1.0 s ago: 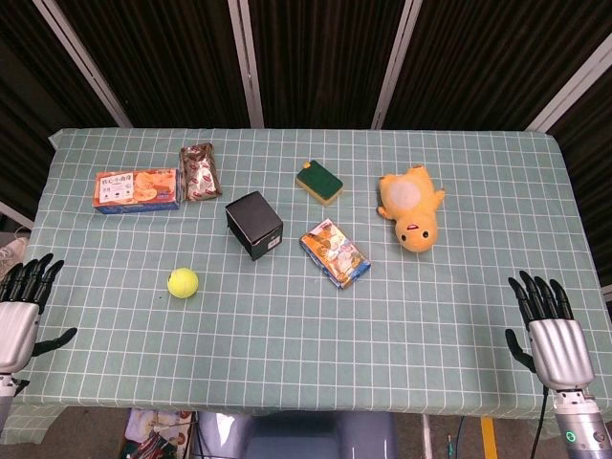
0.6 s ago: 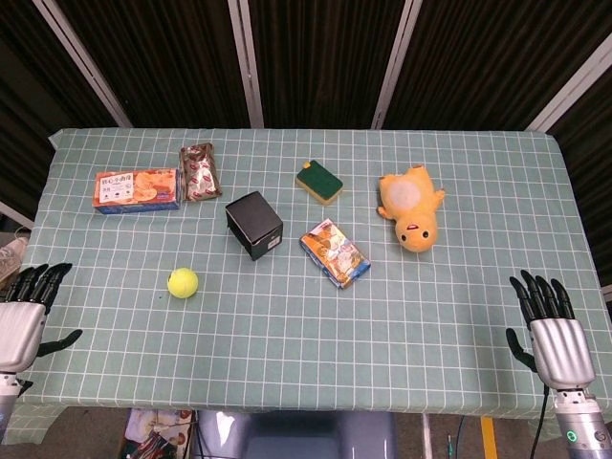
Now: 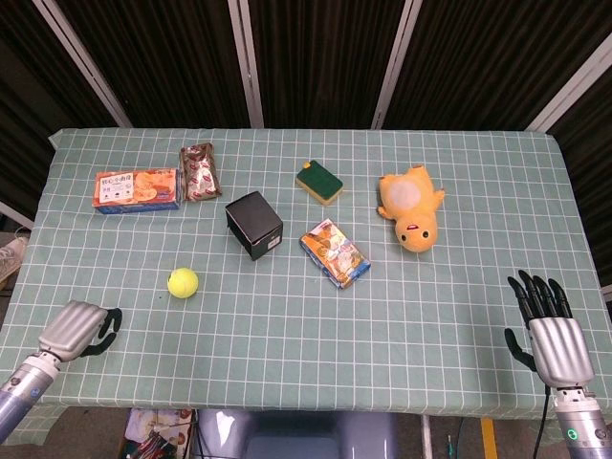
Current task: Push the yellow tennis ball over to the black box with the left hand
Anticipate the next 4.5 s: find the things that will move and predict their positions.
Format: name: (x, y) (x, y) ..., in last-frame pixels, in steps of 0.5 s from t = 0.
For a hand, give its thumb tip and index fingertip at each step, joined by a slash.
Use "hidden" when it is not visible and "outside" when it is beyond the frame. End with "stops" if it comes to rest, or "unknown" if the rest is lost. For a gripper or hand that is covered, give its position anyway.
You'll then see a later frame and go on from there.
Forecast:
yellow tennis ball: (183, 283) (183, 283) (194, 271) (203, 262) (205, 262) (214, 253) (223, 244) (232, 235) (244, 230) hidden
left hand: (115, 335)/(117, 326) (147, 326)/(151, 318) (171, 310)/(175, 303) (178, 301)/(182, 295) (174, 292)/(178, 286) (190, 285)/(194, 279) (203, 278)/(208, 270) (217, 272)/(225, 261) (229, 258)/(237, 246) (224, 261)/(239, 235)
right hand: (508, 330)/(510, 278) (512, 329)/(515, 276) (518, 326)/(524, 273) (524, 323)/(531, 270) (528, 320)/(537, 267) (530, 319)/(539, 266) (529, 320)/(538, 266) (526, 320)/(534, 267) stops

